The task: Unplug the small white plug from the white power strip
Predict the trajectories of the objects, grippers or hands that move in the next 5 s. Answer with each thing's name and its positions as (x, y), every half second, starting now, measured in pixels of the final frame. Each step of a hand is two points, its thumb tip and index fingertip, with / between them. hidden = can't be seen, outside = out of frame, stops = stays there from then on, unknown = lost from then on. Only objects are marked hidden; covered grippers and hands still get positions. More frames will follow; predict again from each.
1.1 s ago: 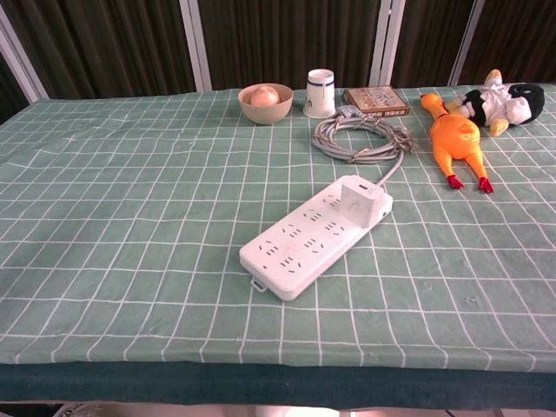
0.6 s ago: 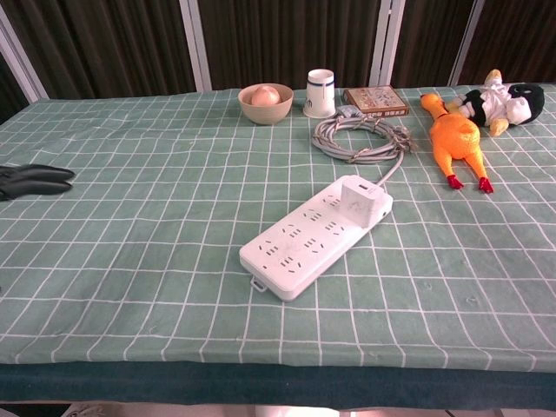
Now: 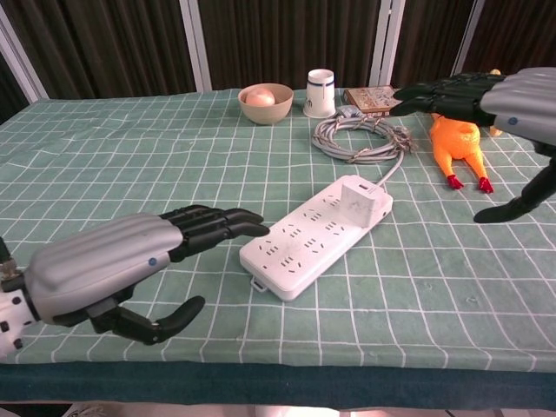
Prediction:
small white plug: (361, 202) (361, 202) (361, 202) (361, 202) (361, 202) (361, 202) (361, 202) (361, 201) (361, 200) (366, 203) (371, 194)
left hand: (203, 300)/(269, 231) (248, 307)/(305, 245) (261, 314)/(315, 257) (262, 317)/(317, 261) (261, 316)/(316, 261) (262, 318)/(317, 265) (263, 320)/(318, 266) stops
right hand: (475, 218)/(390, 112) (438, 225)/(353, 140) (403, 241)/(321, 166) (378, 245)/(305, 180) (369, 229)/(320, 190) (369, 230)/(336, 205) (369, 230)/(337, 206) (369, 228)/(337, 203) (369, 227)/(337, 204) (374, 230)/(342, 205) (376, 223)/(346, 195)

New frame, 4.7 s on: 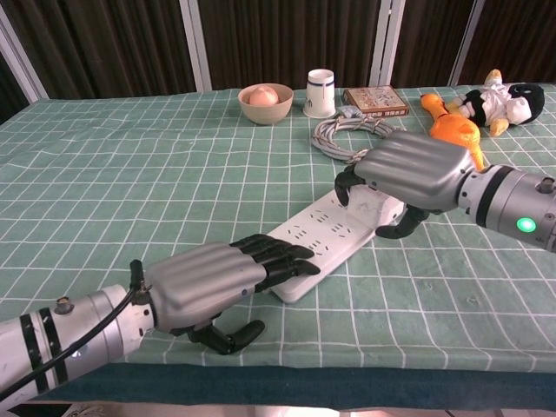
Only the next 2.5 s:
small white plug: (369, 204) (373, 188) (419, 165) (495, 189) (521, 226) (515, 246)
left hand: (264, 324)/(320, 271) (261, 323)/(317, 270) (250, 280)/(307, 219) (223, 253)/(278, 189) (157, 231)/(209, 162) (87, 202)/(138, 124)
right hand: (376, 231)/(345, 204) (376, 217)/(347, 189) (419, 196)/(389, 165) (503, 216)/(466, 189) outside outside

